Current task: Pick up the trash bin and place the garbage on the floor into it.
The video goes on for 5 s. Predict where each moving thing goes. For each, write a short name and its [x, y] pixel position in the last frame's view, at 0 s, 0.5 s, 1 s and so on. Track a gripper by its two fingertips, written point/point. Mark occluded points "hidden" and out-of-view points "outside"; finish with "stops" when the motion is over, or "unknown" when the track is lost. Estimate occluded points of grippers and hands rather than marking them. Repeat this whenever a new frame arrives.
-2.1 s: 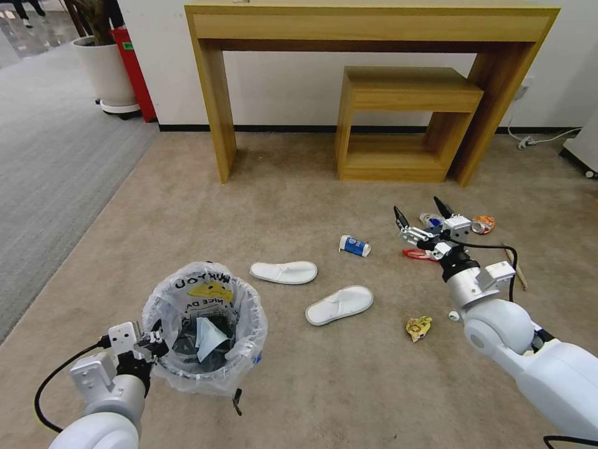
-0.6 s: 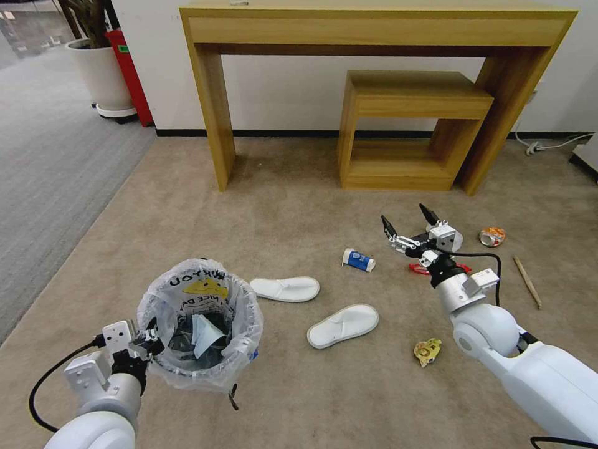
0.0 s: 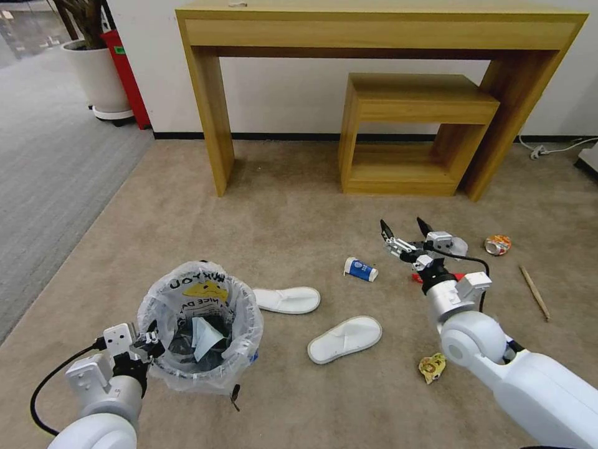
white slipper: [346, 340] [346, 340] [346, 340] [346, 340] [346, 340] [346, 340] [349, 343] [352, 347] [349, 308] [295, 236] [216, 214]
robot's right gripper: [419, 220]/[383, 222] [405, 279]/[372, 267] [391, 320]/[359, 306] [375, 339]/[345, 324] [365, 338]/[336, 324] [364, 341]/[336, 327] [364, 336]/[346, 327] [360, 333]/[357, 332] [358, 293]/[358, 293] [303, 210]/[303, 210] [212, 192]/[212, 193]

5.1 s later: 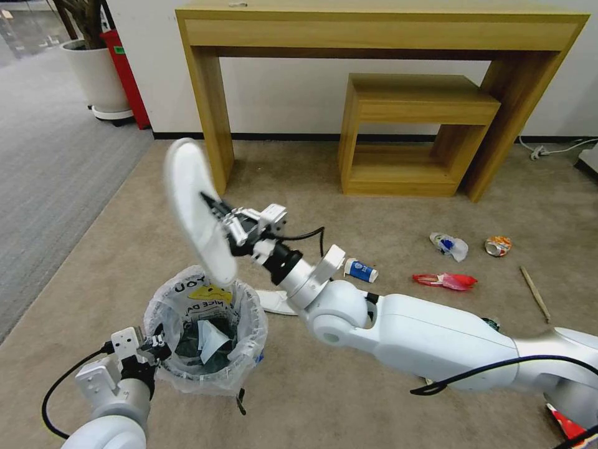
trash bin with plastic liner: [206, 331] [206, 329] [203, 328] [203, 327] [201, 327] [198, 326] [190, 324] [163, 318] [145, 313] stops
white slipper: [200, 212] [178, 261] [171, 285] [196, 336] [194, 337] [190, 335] [183, 334] [157, 330] [140, 326] stops
crumpled yellow wrapper: [433, 369] hidden hidden hidden hidden [433, 369] [433, 369] [433, 369] [433, 369] [433, 371] [438, 386]
robot's left gripper: [161, 328]/[162, 328] [161, 327]/[161, 326] [158, 327]/[159, 326] [158, 325]/[159, 324] [156, 325]/[156, 324] [153, 322]/[154, 322] [149, 322]/[150, 322] [122, 317]/[123, 317] [97, 315]/[98, 315] stops
robot's right gripper: [203, 197]/[202, 197] [179, 251]/[179, 251] [173, 276]/[171, 277] [197, 262]/[180, 287] [263, 207]/[229, 223] [355, 195]/[320, 199] [385, 196]/[350, 202] [384, 204]/[349, 211] [390, 215]/[356, 221] [393, 221]/[358, 227] [391, 220]/[356, 227]

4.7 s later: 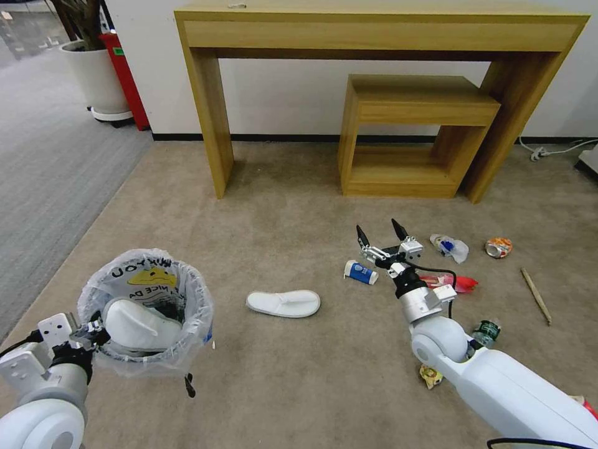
trash bin with plastic liner: [146, 313] [147, 313] [152, 311] [155, 311] [155, 311] [156, 312] stops
white slipper: [141, 326] [143, 325] [148, 323] [150, 324] [150, 324] [153, 325] stops
white slipper: [284, 303] [284, 319] stops
crumpled yellow wrapper: [433, 373] [441, 394] [444, 399] [444, 399] [444, 399] [444, 399] [444, 399] [444, 399] [444, 399] hidden hidden
robot's left gripper: [98, 315]/[99, 315] [99, 315]/[100, 314] [106, 310]/[108, 310] [108, 316]/[109, 315] stops
robot's right gripper: [393, 221]/[358, 228] [388, 218]/[353, 226] [379, 230]/[349, 246] [342, 275]/[325, 298] [331, 296]/[318, 324] [328, 300]/[315, 327] [307, 298]/[295, 325] [303, 309]/[291, 337] [308, 312]/[296, 338] [306, 315]/[295, 339] [304, 319]/[294, 342]

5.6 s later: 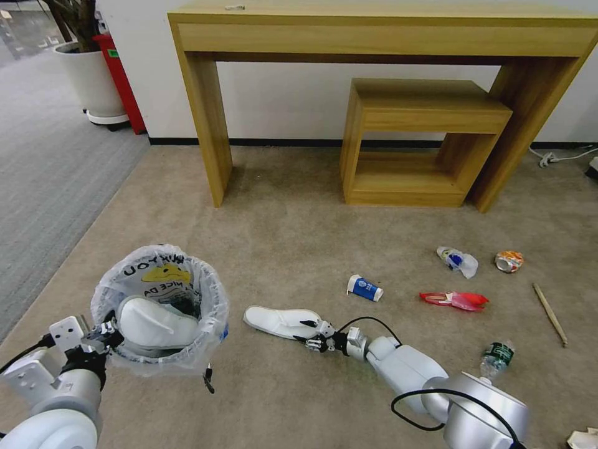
trash bin with plastic liner: [160, 311] [161, 310] [163, 309] [164, 309] [166, 309] [167, 314] [168, 320] [171, 320] [173, 318] [174, 316] [175, 313]
white slipper: [157, 324] [158, 323] [160, 322] [161, 322] [163, 323] [163, 327] [163, 333] [167, 332] [169, 330] stops
white slipper: [284, 323] [284, 322] [285, 322] [285, 322] [284, 323] [287, 305] [284, 277] [241, 235] [171, 246] [131, 279] [113, 299]
robot's left gripper: [112, 314]/[113, 314] [114, 314]/[115, 313] [115, 313]/[116, 313] [118, 313]/[119, 313] [121, 314]/[122, 314] [120, 319]/[121, 318] [122, 324]/[123, 324] [126, 322]/[127, 322] [129, 318]/[130, 317] stops
robot's right gripper: [303, 323]/[296, 337] [302, 322]/[296, 333] [303, 324]/[300, 329] [304, 328]/[303, 329] [306, 329]/[306, 329] [299, 311]/[299, 311] [313, 279]/[313, 279] [278, 242]/[278, 242] [208, 267]/[208, 268] [170, 301]/[170, 301] [173, 303]/[173, 304]

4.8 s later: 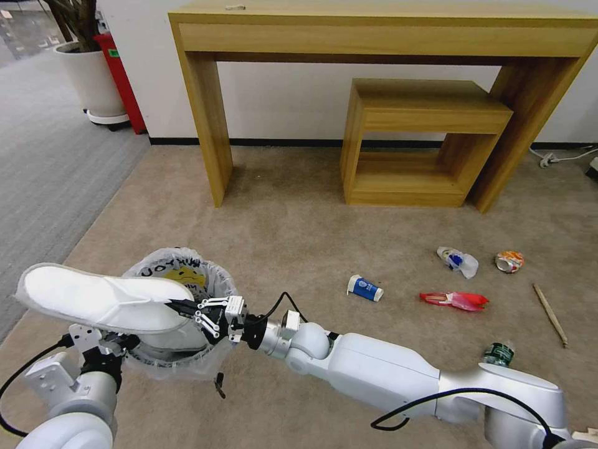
trash bin with plastic liner: [175, 314] [176, 312] [175, 312] [175, 315] [177, 318] [181, 323] [185, 328] stops
white slipper: [171, 326] [172, 326] [170, 326] [168, 329] [170, 332] [173, 334] stops
white slipper: [107, 299] [128, 297] [181, 328] [192, 334] [192, 336] [193, 340] stops
crumpled yellow wrapper: hidden [444, 399] [444, 399] [444, 399] [444, 399] [444, 399] [444, 399] [442, 398] [425, 386] [389, 366] [360, 354]
robot's left gripper: [129, 316]/[130, 316] [130, 315]/[131, 314] [131, 315]/[132, 315] [129, 319]/[130, 318] [131, 319]/[131, 319] [138, 325]/[139, 325] [145, 323]/[146, 323] [143, 322]/[144, 322] [143, 323]/[143, 323] stops
robot's right gripper: [170, 303]/[170, 304] [184, 299]/[183, 301] [196, 284]/[184, 310] [256, 214]/[227, 240] [346, 196]/[315, 204] [396, 219]/[363, 222] [414, 236]/[379, 242] [421, 233]/[385, 241] [419, 233]/[384, 242] [416, 235]/[381, 244] [413, 236]/[378, 245]

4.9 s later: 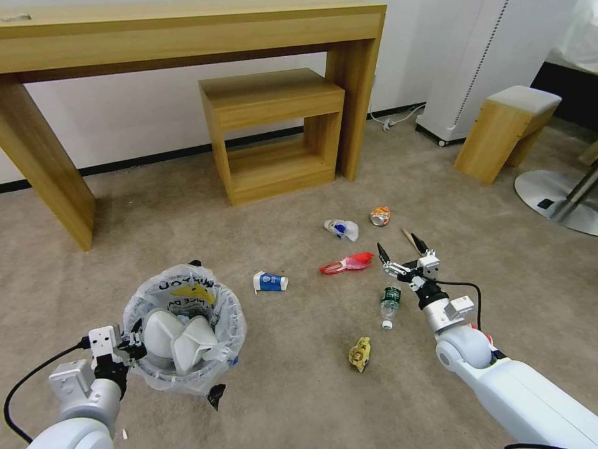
crumpled yellow wrapper: [360, 354] [360, 355] [361, 356] [362, 359] [362, 359] [362, 359] [362, 359] [362, 359] [343, 342] [295, 300] [247, 258]
robot's right gripper: [413, 236]/[379, 245] [413, 236]/[379, 246] [411, 236]/[378, 246] [413, 256]/[379, 261] [410, 321]/[378, 311] [385, 347]/[354, 335] [385, 355]/[355, 344] [371, 355]/[348, 349] [368, 355]/[364, 355] [345, 282]/[345, 282] [270, 230]/[270, 230]

